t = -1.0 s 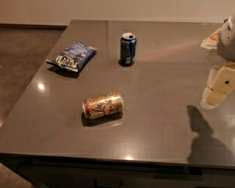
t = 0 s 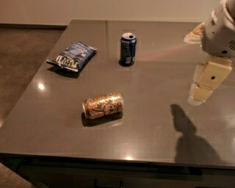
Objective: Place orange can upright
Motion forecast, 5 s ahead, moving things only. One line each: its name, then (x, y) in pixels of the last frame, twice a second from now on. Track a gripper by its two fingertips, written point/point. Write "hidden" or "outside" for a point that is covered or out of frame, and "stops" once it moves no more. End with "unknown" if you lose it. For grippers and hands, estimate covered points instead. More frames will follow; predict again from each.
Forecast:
robot gripper: (194, 103)/(185, 40) (170, 104)/(155, 42) (151, 109)/(133, 54) (137, 116)/(120, 65) (130, 123)/(114, 73) (123, 130)/(108, 81) (116, 133)/(103, 84) (109, 134)/(99, 86) (102, 130)/(96, 92) (99, 119)/(96, 99) (98, 115)/(95, 95)

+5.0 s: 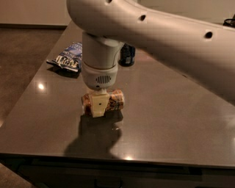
orange can: (103, 102) (103, 92) (100, 82) (97, 79) (94, 79) (90, 81) (89, 82) (88, 82) stops
robot gripper: (98, 115)/(95, 95) (96, 104)/(95, 84) (92, 90)/(92, 72) (87, 86)/(90, 69) (83, 85)/(88, 68) (80, 85)/(86, 68) (79, 85)/(85, 69) (79, 86)/(85, 69) (79, 86)/(85, 70) stops

